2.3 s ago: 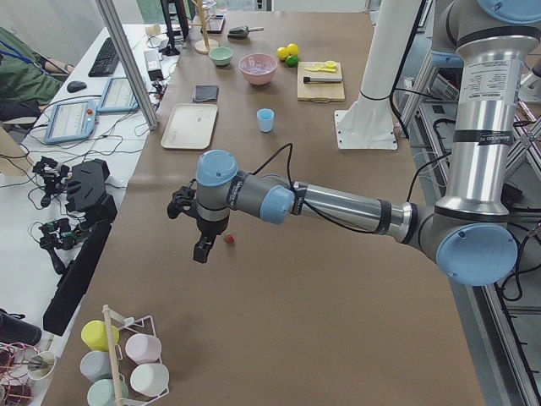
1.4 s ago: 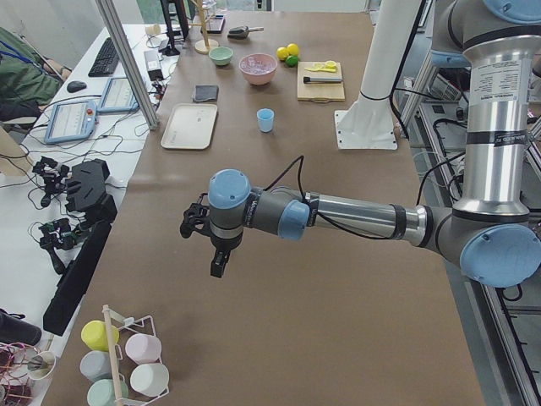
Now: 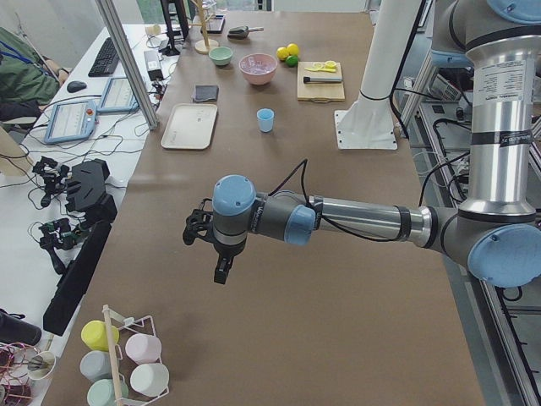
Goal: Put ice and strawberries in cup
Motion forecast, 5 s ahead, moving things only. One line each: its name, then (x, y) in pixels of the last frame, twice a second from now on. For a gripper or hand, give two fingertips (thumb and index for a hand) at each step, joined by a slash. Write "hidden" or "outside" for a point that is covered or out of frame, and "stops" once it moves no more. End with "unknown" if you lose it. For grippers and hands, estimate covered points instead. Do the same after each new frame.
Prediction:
right gripper: outside outside outside outside outside outside outside (248, 40)/(249, 38) (248, 49)/(250, 48) (249, 60)/(251, 59) (246, 60)/(248, 59)

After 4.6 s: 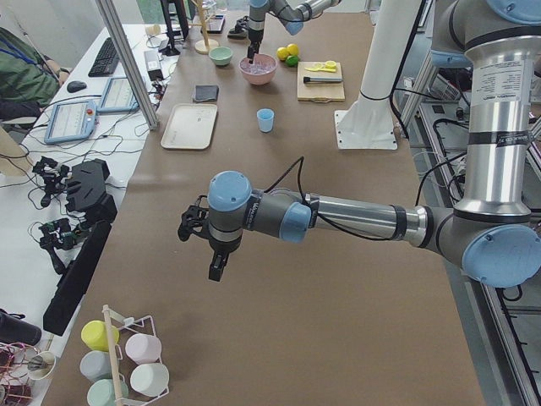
left gripper: (213, 280)/(216, 275) (209, 276)/(212, 271) (205, 273)/(209, 268) (203, 271)/(206, 266) (200, 268)/(204, 263) (197, 265)/(201, 260) stops
right gripper: (249, 63)/(251, 62) (245, 59)/(246, 58) (243, 59)/(245, 57) (245, 63)/(247, 61) (246, 64)/(248, 62) (247, 65)/(249, 64) (248, 66)/(250, 64) (250, 66)/(251, 64) (250, 64)/(252, 62) (249, 66)/(251, 65) (250, 76)/(252, 74)
human hand on the right: (60, 75)/(60, 83) (60, 75)/(60, 83) (60, 75)/(60, 83) (60, 75)/(60, 83) (60, 75)/(60, 83) (60, 75)/(60, 83) (60, 76)/(60, 83) (59, 76)/(59, 83) (53, 74)/(54, 81) (41, 56)/(38, 59) (32, 36)/(26, 33)
human hand on the left: outside outside outside outside outside outside outside outside (51, 95)/(57, 92) (45, 88)/(52, 89) (41, 84)/(47, 88)

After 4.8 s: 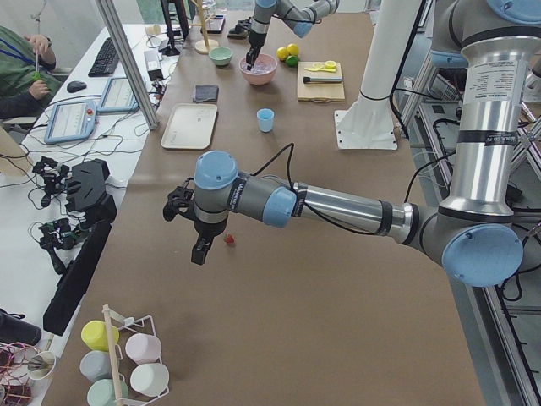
clear ice cube: (249, 70) (254, 83) (260, 96) (265, 108) (266, 112) hidden hidden hidden hidden hidden hidden
green-handled reacher tool: (38, 52) (39, 49) (40, 46) (39, 45) (36, 40) (33, 25) (30, 9) (30, 21) (31, 23) stops
left gripper: (196, 264)/(200, 259) (195, 267)/(198, 262) (194, 269)/(197, 264) (192, 273)/(195, 268) (189, 274)/(192, 269) (187, 273)/(190, 268) (185, 272)/(189, 267) (182, 269)/(185, 264) (181, 267)/(185, 261) (180, 264)/(184, 259) (180, 261)/(183, 256)
right gripper: (248, 70)/(249, 69) (253, 83)/(255, 81) (259, 96)/(261, 94) (264, 108)/(265, 107) (265, 112)/(267, 111) (266, 112)/(268, 110) (266, 111)/(268, 108) (248, 84)/(250, 82) (246, 74)/(248, 72) (247, 66)/(248, 64) (248, 64)/(250, 63)
human hand on the right: (33, 40)/(26, 37) (32, 31)/(25, 28) (30, 22)/(24, 19) (31, 15)/(25, 12) (37, 14)/(31, 12) (36, 14)/(32, 11) (35, 14)/(31, 10) (33, 17)/(28, 13) stops
human hand on the left: (40, 80)/(46, 85) (42, 88)/(48, 92) (44, 96)/(49, 99) (46, 103)/(50, 104) stops

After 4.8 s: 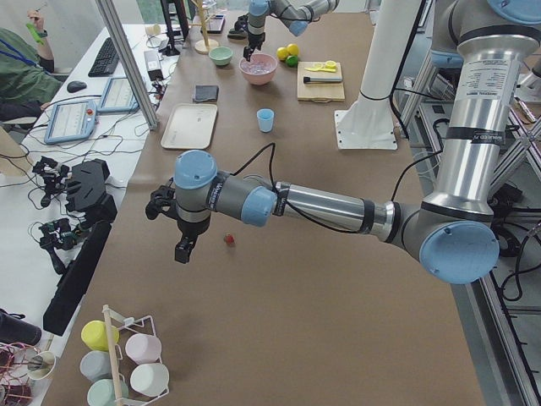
green-handled reacher tool: (34, 24) (34, 25) (34, 26) (33, 31) (33, 35) (34, 38) (34, 39) (34, 39) (34, 40) stops
left gripper: (180, 262)/(183, 257) (179, 260)/(183, 255) (178, 259)/(182, 254) (177, 257)/(181, 252) (176, 255)/(180, 249) (174, 251)/(178, 246) (172, 247)/(176, 241) stops
right gripper: (247, 62)/(249, 60) (249, 68)/(251, 66) (252, 73)/(254, 71) (252, 73)/(254, 71) (253, 73)/(254, 72) (254, 72)/(255, 71) (255, 71)/(257, 69) (253, 70)/(255, 69) (250, 70)/(252, 69) (248, 70)/(249, 69) (250, 79)/(252, 77)
human hand on the left: (46, 103)/(50, 105) (46, 103)/(50, 105) (46, 103)/(50, 105) (46, 103)/(50, 105) (46, 103)/(50, 105) (46, 102)/(51, 103) (46, 100)/(52, 101) (44, 93)/(50, 94) (40, 84)/(46, 85) (37, 75)/(43, 77) (33, 67)/(39, 69)

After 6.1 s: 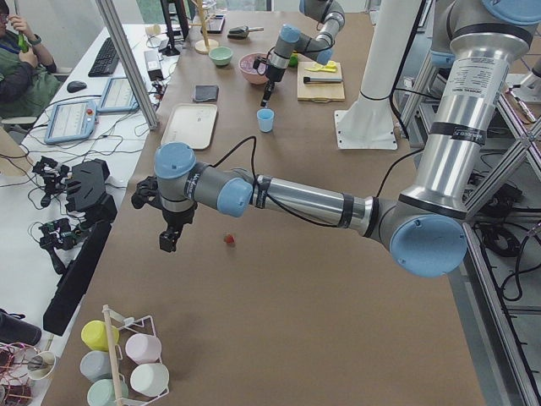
right gripper: (262, 107)/(264, 105) (262, 105)/(264, 103) (263, 103)/(264, 102) (262, 98)/(264, 97) (259, 84)/(261, 82) (254, 71)/(256, 69) (252, 66)/(254, 65) (250, 64)/(251, 62) (248, 68)/(250, 66) stops

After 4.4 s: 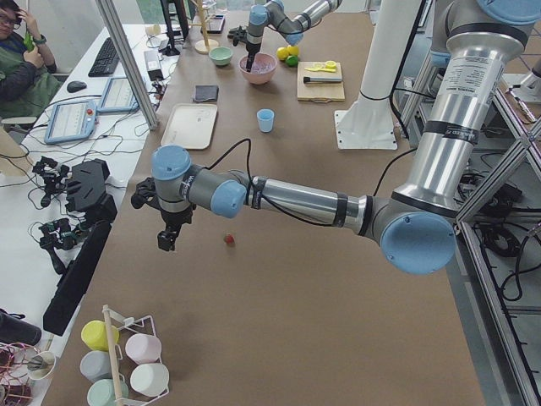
green-handled reacher tool: (27, 30) (27, 30) (26, 31) (27, 32) (27, 34) (26, 34) (26, 34) (26, 35) (25, 36) (24, 40) (23, 44)
human hand on the right: (24, 19)/(17, 13) (24, 19)/(17, 12) (24, 19)/(18, 12) (24, 20)/(18, 12) (23, 19)/(17, 12) (19, 15)/(11, 9) (20, 16)/(13, 10) (21, 17)/(15, 10) (21, 18)/(16, 10) (16, 20)/(10, 14) (10, 23)/(4, 18)
human hand on the left: (33, 47)/(39, 51) (33, 48)/(39, 51) (33, 48)/(39, 51) (35, 52)/(41, 54) (36, 54)/(42, 56) stops

